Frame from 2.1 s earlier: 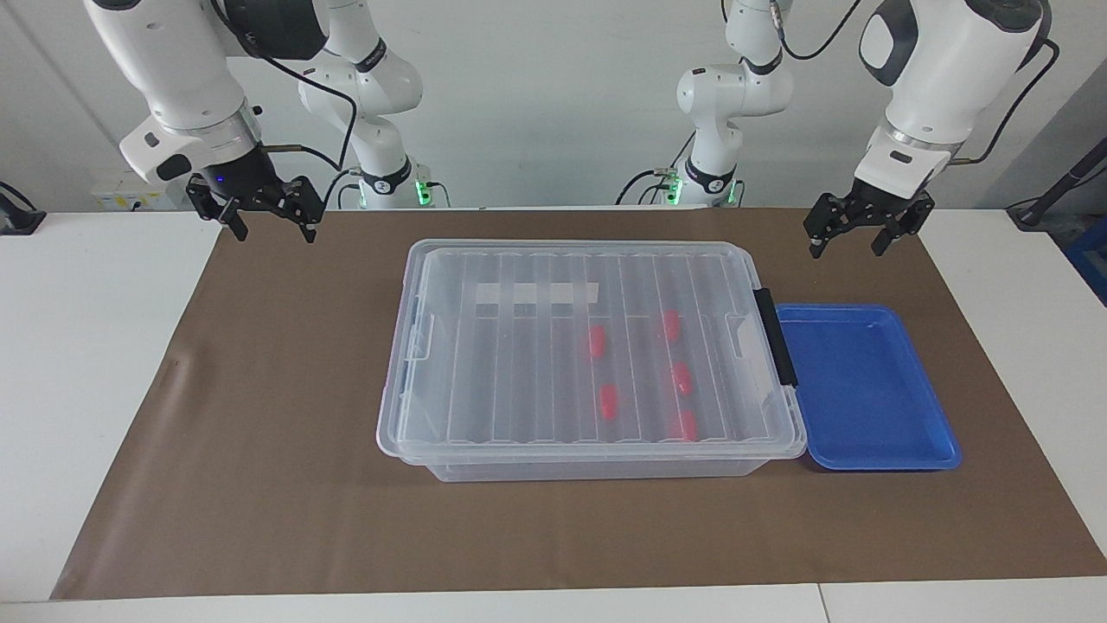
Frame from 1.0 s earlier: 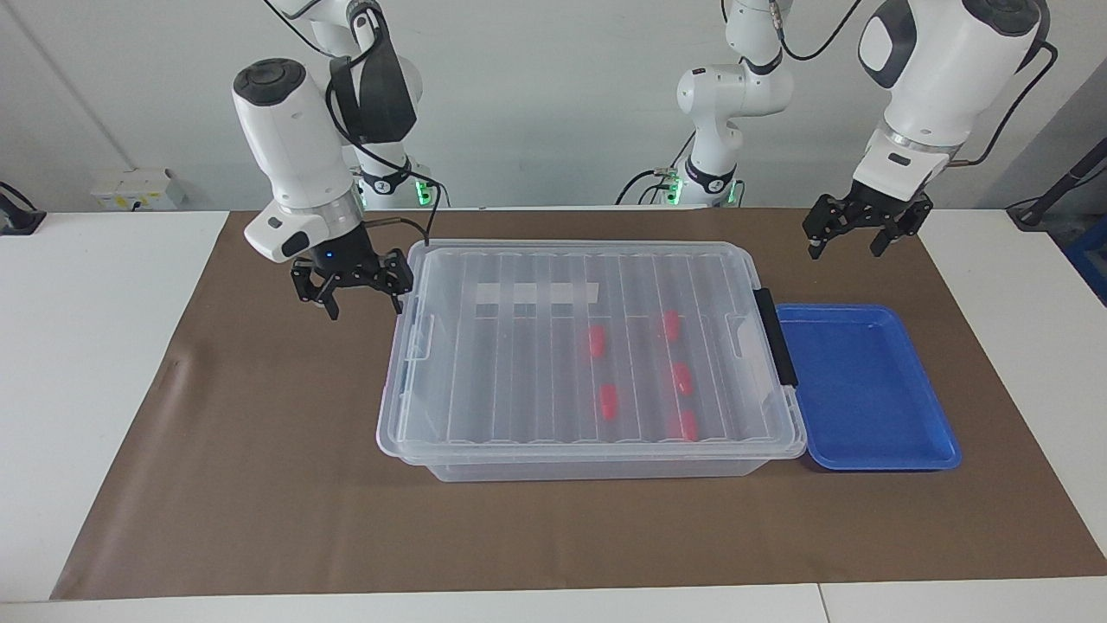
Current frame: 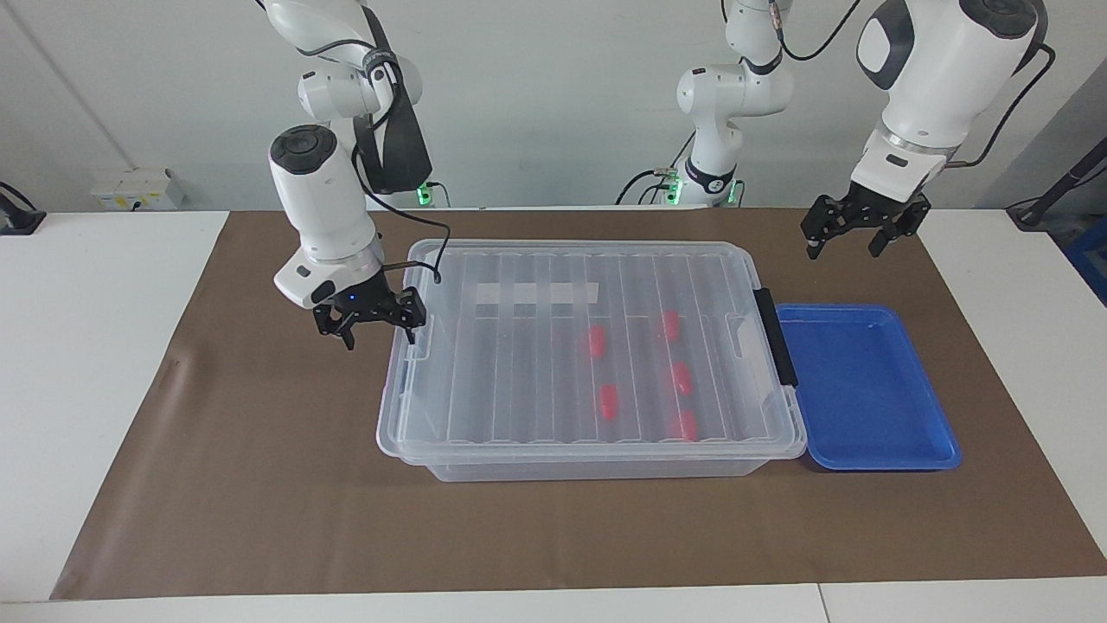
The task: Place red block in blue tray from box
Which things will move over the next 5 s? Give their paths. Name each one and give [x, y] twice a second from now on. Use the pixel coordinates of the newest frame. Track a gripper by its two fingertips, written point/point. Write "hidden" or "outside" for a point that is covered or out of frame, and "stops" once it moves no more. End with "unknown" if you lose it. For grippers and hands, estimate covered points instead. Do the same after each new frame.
clear plastic lid: [586, 346] [574, 346] [558, 346] [531, 346] [506, 346] [485, 346] [469, 346] [464, 346] stops
robot's left gripper: [816, 254]/[874, 251] [815, 254]/[873, 252] [814, 256]/[872, 253] [810, 264]/[866, 259] [791, 274]/[844, 266] [743, 290]/[792, 280] [705, 309]/[751, 296] [688, 336]/[733, 323] [676, 344]/[720, 332] [659, 367]/[701, 354] [654, 379]/[696, 367]
robot's right gripper: [353, 346]/[410, 341] [338, 347]/[396, 344] [313, 349]/[373, 348] [292, 350]/[351, 350] [268, 348]/[328, 350] [246, 347]/[307, 350] [229, 345]/[291, 349] [226, 342]/[287, 347] [221, 338]/[282, 344] [214, 307]/[278, 313] [220, 238]/[282, 243]

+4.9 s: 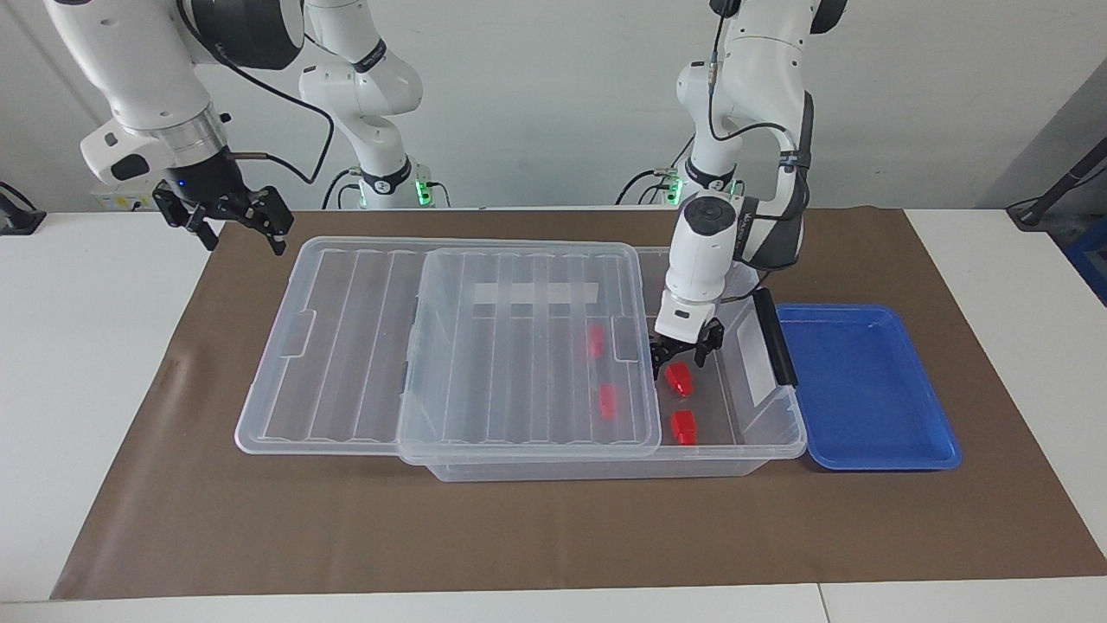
red block: [678, 377] [678, 377] [678, 377] [679, 380] [691, 375] [703, 361] [714, 348] [730, 334] [767, 316] [824, 302] [873, 298]
robot's left gripper: [655, 378]/[697, 365] [652, 384]/[693, 372] [654, 385]/[691, 374] [668, 386]/[683, 381] [680, 380]/[695, 375] [690, 366]/[706, 360] [701, 351]/[718, 344] [720, 332]/[738, 325] [753, 315]/[772, 309] [811, 299]/[830, 295] [858, 292]/[878, 290]
robot's right gripper: [215, 247]/[279, 252] [234, 236]/[295, 241] stops

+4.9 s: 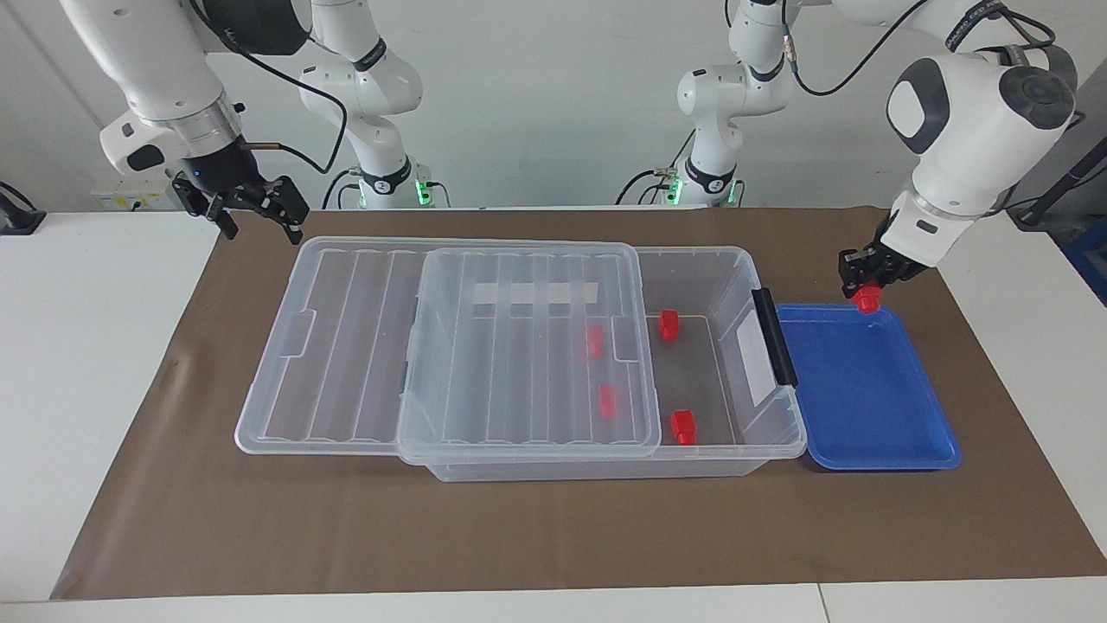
red block: [867, 298] [898, 301] [890, 313] [878, 345] [863, 362] [852, 372] stops
robot's left gripper: [851, 293]/[871, 291] [884, 296]/[904, 296] [868, 325]/[888, 324] [867, 343]/[885, 342] [853, 368]/[870, 367] [840, 372]/[856, 370] [833, 372]/[862, 368] [840, 361]/[887, 356] [874, 288]/[928, 283] [866, 243]/[922, 239] [853, 245]/[910, 242]
robot's right gripper: [235, 235]/[296, 240] [235, 235]/[296, 240] [235, 235]/[296, 240] [235, 235]/[296, 240] [235, 234]/[296, 240] [235, 234]/[296, 240] [235, 234]/[296, 240] [235, 234]/[296, 240] [236, 234]/[296, 240] [236, 245]/[292, 247] [228, 304]/[234, 303]

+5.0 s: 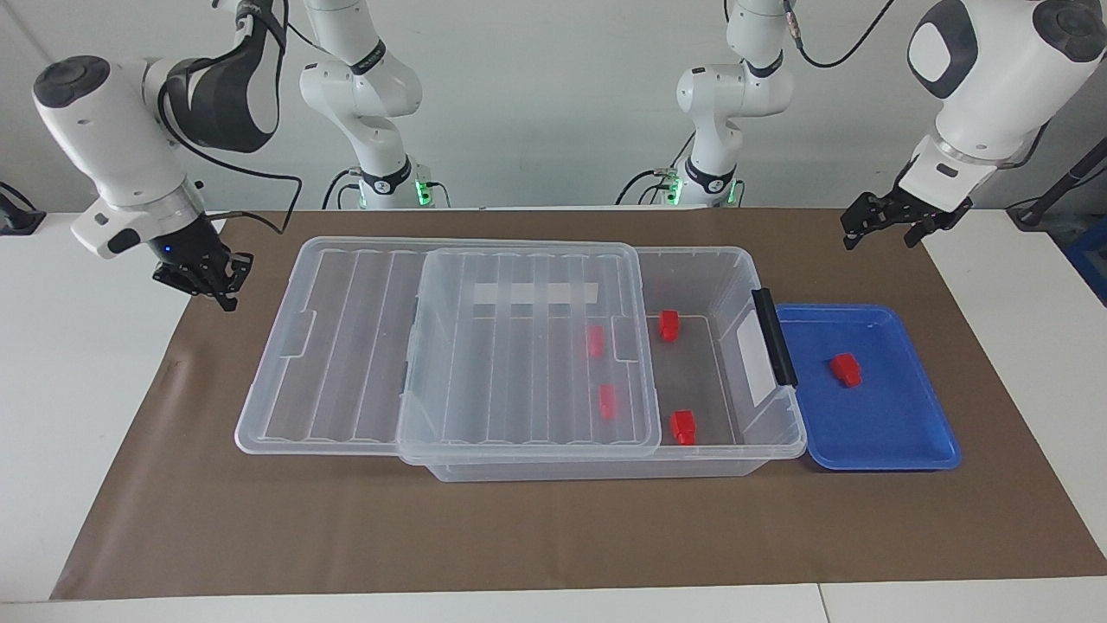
clear plastic lid: [460, 344] [460, 344] [476, 344] [521, 346] [554, 346] [574, 346] [582, 346] stops
robot's right gripper: [229, 309]/[232, 309] [255, 348]/[256, 348] [283, 353]/[284, 352] [330, 353]/[331, 353] [362, 352]/[363, 352] [382, 350]/[382, 350] [388, 350]/[388, 350] [393, 349]/[393, 348] [368, 350]/[368, 350] [287, 308]/[332, 307] [254, 239]/[318, 243]

